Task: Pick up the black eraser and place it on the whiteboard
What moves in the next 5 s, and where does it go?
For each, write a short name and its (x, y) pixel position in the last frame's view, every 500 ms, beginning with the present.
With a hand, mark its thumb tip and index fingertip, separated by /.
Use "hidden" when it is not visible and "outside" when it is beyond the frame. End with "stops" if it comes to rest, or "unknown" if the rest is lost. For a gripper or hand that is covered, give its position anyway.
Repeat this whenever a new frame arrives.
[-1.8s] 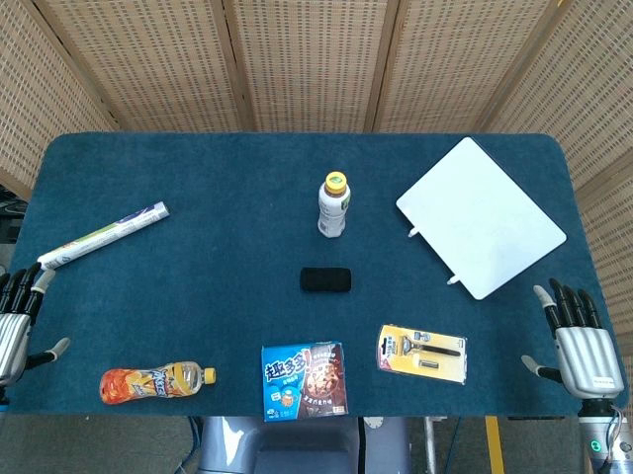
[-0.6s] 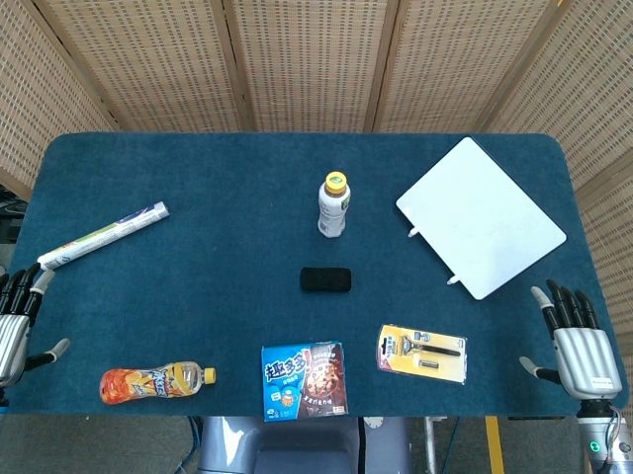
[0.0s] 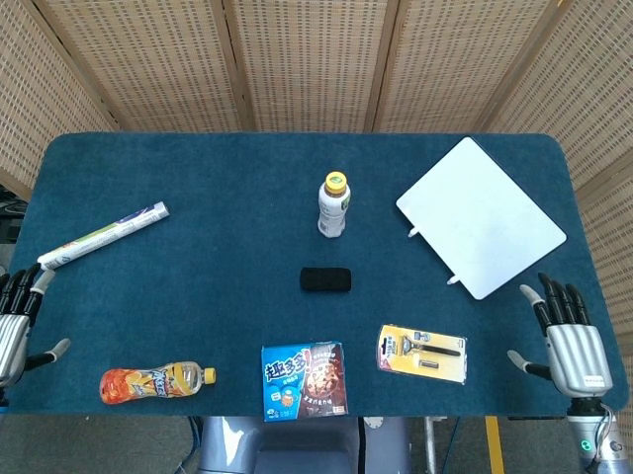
right robot hand: (509, 353)/(522, 286) (475, 338)/(476, 276) (421, 328)/(418, 272) (382, 324)/(379, 272) (359, 319)/(355, 270) (341, 314)/(339, 267) (332, 308)/(330, 263) (329, 304)/(327, 261) (331, 303)/(330, 263) (328, 302)/(328, 266) (326, 299)/(327, 269)

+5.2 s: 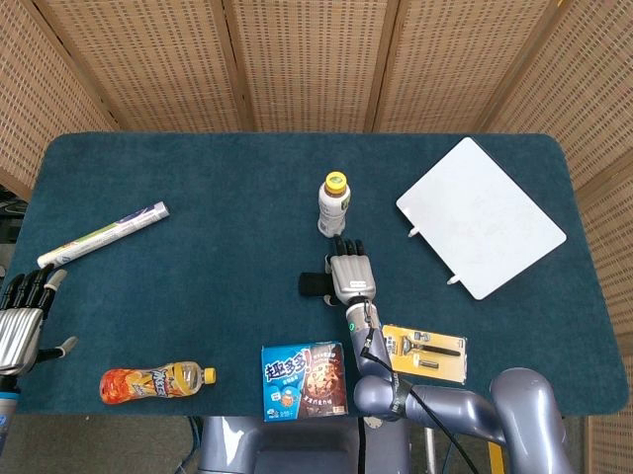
black eraser: (323, 284) (328, 286) (340, 280) (373, 259) (424, 240) (466, 236) (486, 238) (479, 240) (482, 228) (492, 226) (493, 228)
left robot hand: (75, 339)/(64, 272) (75, 339)/(64, 272) (76, 339)/(65, 272) (77, 339)/(65, 272) (79, 340)/(68, 273) (83, 342)/(74, 275) (86, 343)/(77, 276) (88, 344)/(81, 277) (89, 345)/(82, 278) (91, 346)/(86, 280) (93, 347)/(87, 280)
right robot hand: (326, 297)/(327, 271) (331, 298)/(332, 272) (342, 291)/(345, 267) (374, 272)/(380, 247) (423, 254)/(435, 228) (465, 251)/(480, 226) (484, 254)/(498, 230) (477, 255)/(492, 233) (480, 244)/(494, 222) (489, 243)/(505, 221) (490, 245)/(511, 217)

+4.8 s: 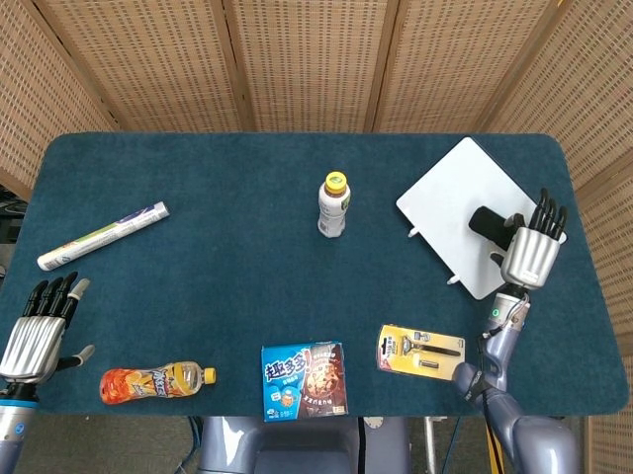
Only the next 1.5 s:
right robot hand: (491, 246)/(506, 223) (488, 245)/(518, 207) (482, 247)/(522, 195) (463, 258)/(503, 202)

